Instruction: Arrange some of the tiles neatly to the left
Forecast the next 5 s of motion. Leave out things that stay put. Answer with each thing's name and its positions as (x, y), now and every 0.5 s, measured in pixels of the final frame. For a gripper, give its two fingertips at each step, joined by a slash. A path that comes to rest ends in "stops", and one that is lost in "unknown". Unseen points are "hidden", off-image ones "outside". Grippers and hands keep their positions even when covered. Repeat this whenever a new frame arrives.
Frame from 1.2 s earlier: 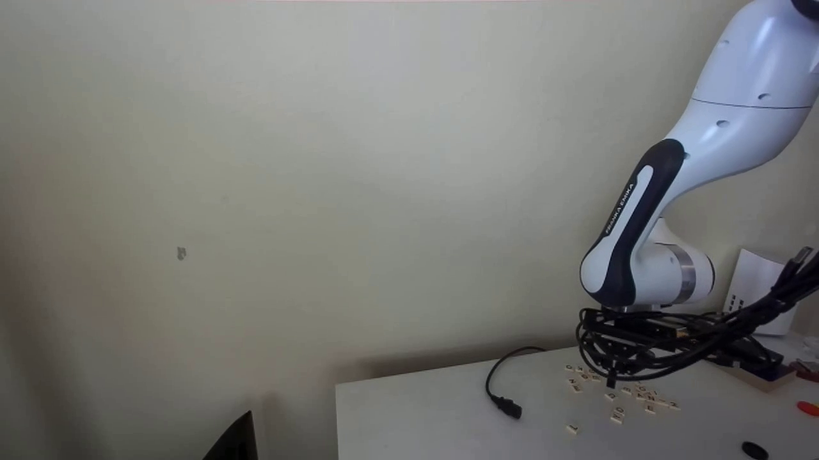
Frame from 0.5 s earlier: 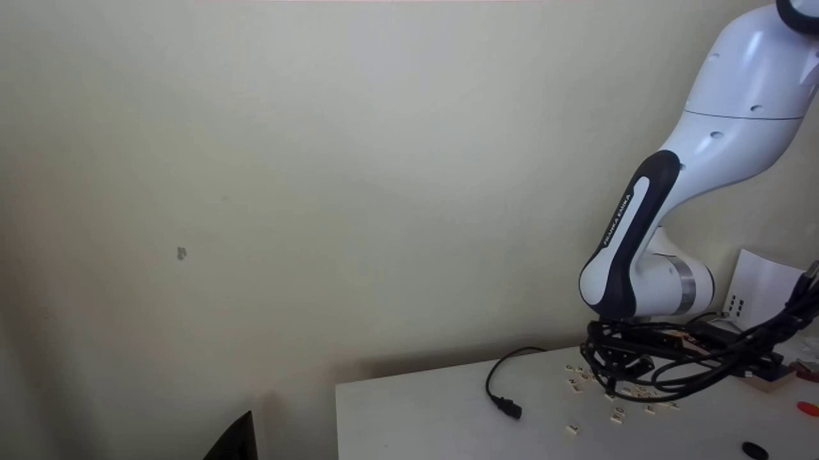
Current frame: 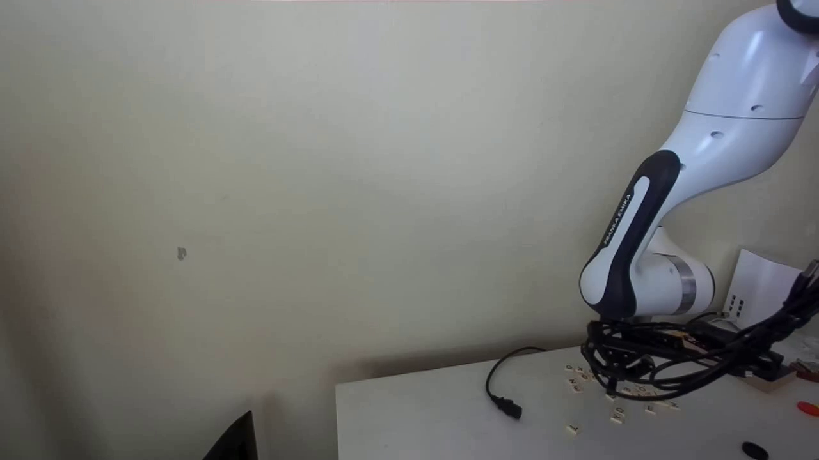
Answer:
cream letter tile: (610, 396) (615, 400) (619, 403) (623, 407) (627, 409) (631, 410) (631, 410) (629, 409) (625, 408) stops
gripper: (610, 391)/(610, 391) (616, 394)/(615, 394) (620, 400)/(620, 399) (623, 402)/(622, 401) (628, 404)/(627, 404) (632, 405)/(631, 405) (632, 405)/(632, 405) (631, 404)/(630, 404) stops

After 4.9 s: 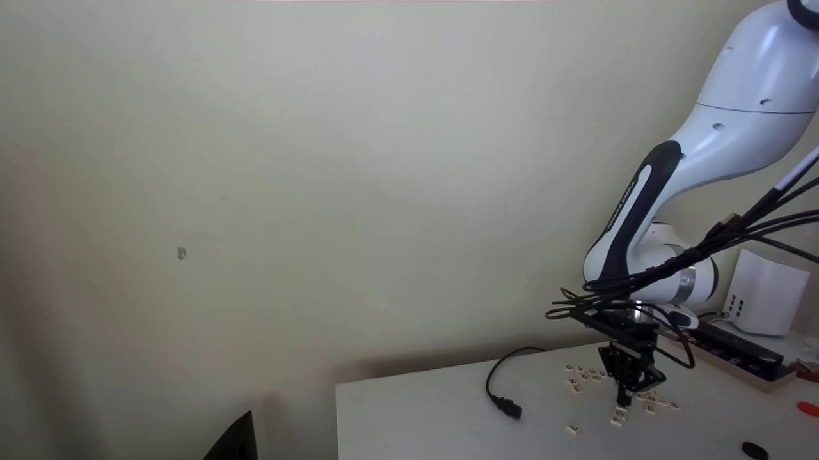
gripper: (624, 404)/(624, 403) (622, 401)/(622, 400) (614, 393)/(613, 393) (607, 388)/(607, 388) (615, 390)/(614, 390) (621, 389)/(621, 389) (619, 387)/(619, 387) (630, 389)/(628, 389) (655, 388)/(629, 387) (672, 374)/(633, 380) (663, 363)/(631, 376)

